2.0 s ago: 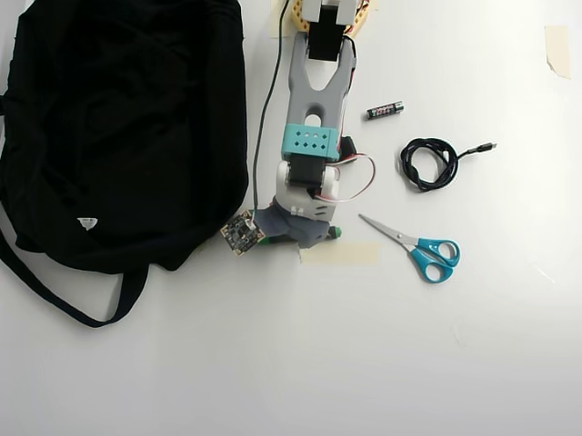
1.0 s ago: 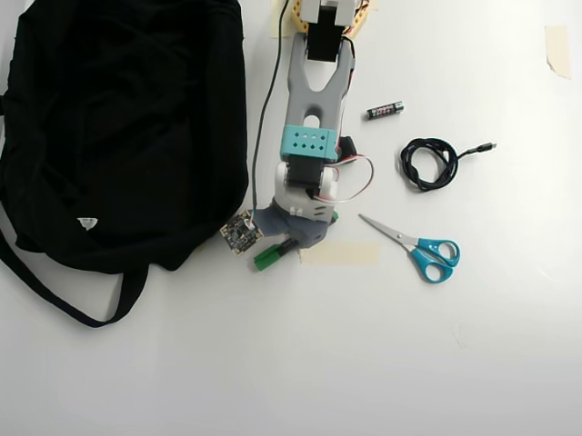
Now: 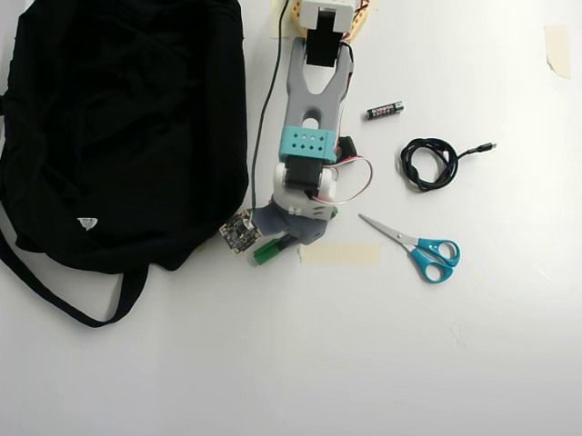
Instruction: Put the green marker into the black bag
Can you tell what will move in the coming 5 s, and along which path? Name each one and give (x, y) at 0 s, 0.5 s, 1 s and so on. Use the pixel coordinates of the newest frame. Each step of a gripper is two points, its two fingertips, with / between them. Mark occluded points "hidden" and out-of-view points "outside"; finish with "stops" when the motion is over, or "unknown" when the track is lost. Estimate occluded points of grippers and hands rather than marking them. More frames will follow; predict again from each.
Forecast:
green-capped marker: (296, 235) (294, 228) (290, 223) (285, 223) (295, 227) (306, 233) (306, 234) (307, 236) (305, 234) (294, 232) (286, 224)
gripper: (307, 236)/(302, 238) (305, 238)/(300, 240) (300, 238)/(294, 240) (295, 239)/(289, 242) (301, 244)/(296, 246) (314, 247)/(309, 250) (314, 249)/(309, 252) (315, 254)/(309, 257) (311, 252)/(306, 255) (300, 251)/(294, 253) (300, 250)/(294, 253)

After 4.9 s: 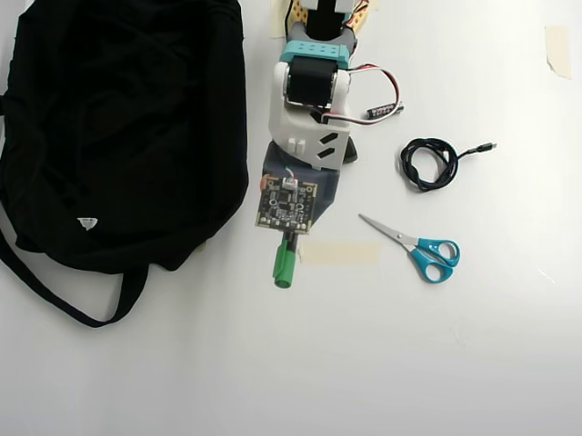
green-capped marker: (292, 230) (264, 203) (189, 129) (150, 65) (129, 51) (134, 75) (138, 87) stops
gripper: (300, 249)/(294, 252) (268, 222)/(262, 224) (187, 152)/(180, 151) (122, 67)/(116, 63) (108, 62)/(103, 58) (126, 75)/(34, 20) (207, 91)/(207, 91) (296, 112)/(295, 112) (331, 109)/(331, 109) (340, 106)/(340, 106) (337, 105)/(337, 105)

